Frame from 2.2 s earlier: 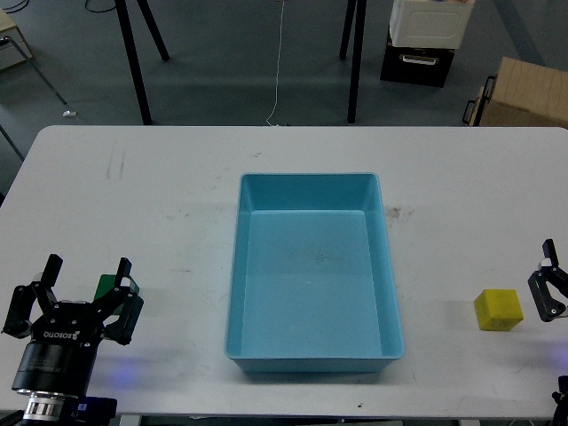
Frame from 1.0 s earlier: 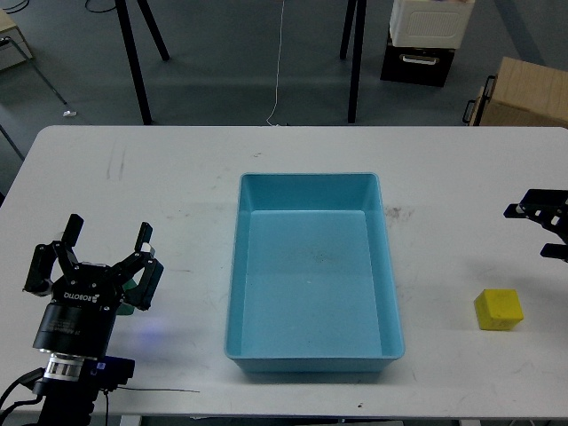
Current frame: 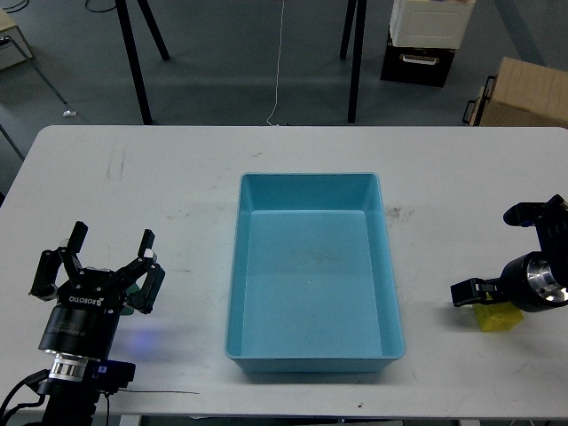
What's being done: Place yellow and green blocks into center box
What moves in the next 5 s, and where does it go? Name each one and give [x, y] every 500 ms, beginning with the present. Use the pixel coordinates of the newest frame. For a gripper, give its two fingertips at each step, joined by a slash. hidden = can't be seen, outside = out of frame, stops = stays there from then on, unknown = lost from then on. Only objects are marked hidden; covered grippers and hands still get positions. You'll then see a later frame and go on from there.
yellow block: [498, 311] [461, 290] [356, 227] [314, 279] [306, 285] stops
robot's left gripper: [91, 221]/[153, 231] [92, 225]/[153, 235] [92, 225]/[153, 235] [91, 226]/[153, 236] [91, 223]/[153, 234] [101, 215]/[162, 227] [102, 211]/[163, 223] [100, 199]/[163, 212] [89, 198]/[153, 210] outside/[68, 146] outside/[15, 20]
robot's right gripper: [455, 303]/[500, 305] [480, 305]/[481, 305] [355, 221]/[355, 220] [290, 281]/[337, 261] [266, 211]/[318, 217] outside/[391, 49] outside outside outside/[563, 254] outside/[563, 269] outside/[563, 262]

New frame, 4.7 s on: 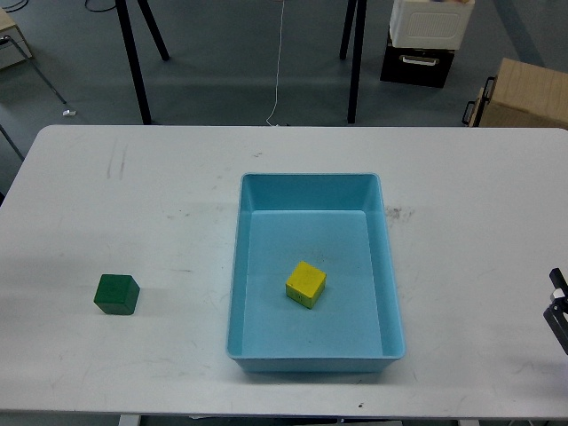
green block: [116, 295] [116, 295] [116, 295] [116, 295] [116, 295] [114, 294] [152, 198] [249, 196] [317, 249] [317, 278] [338, 311]
robot's left gripper: outside [158, 2]/[148, 63] [188, 203]/[141, 189] [143, 268]/[97, 255] [134, 281]/[87, 271] [114, 278]/[113, 277] [146, 178]/[146, 178] [258, 172]/[257, 172] [331, 242]/[327, 239] [334, 276]/[302, 249] [337, 230]/[299, 207]
robot's right gripper: outside/[563, 268] outside/[560, 258] outside/[547, 257] outside/[537, 256] outside/[538, 258] outside/[540, 261] outside/[539, 262] outside/[544, 264] outside/[547, 268] stops

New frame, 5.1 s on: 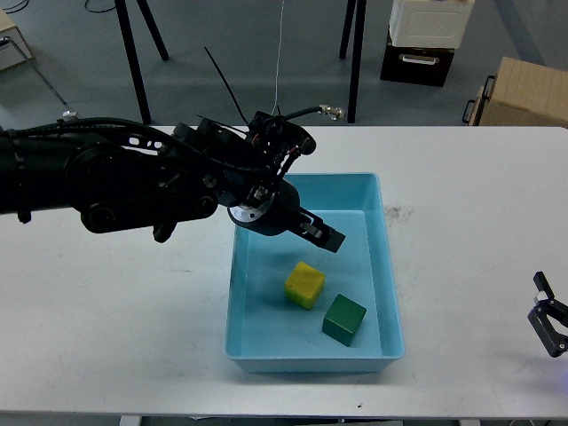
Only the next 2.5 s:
robot's left gripper: [346, 184]/[303, 170] outside outside outside/[40, 179] [35, 287]/[100, 293] [42, 286]/[107, 293]
robot's right gripper: outside/[546, 271] outside/[553, 248] outside/[551, 238] outside/[528, 265] outside/[542, 287] outside/[559, 284]

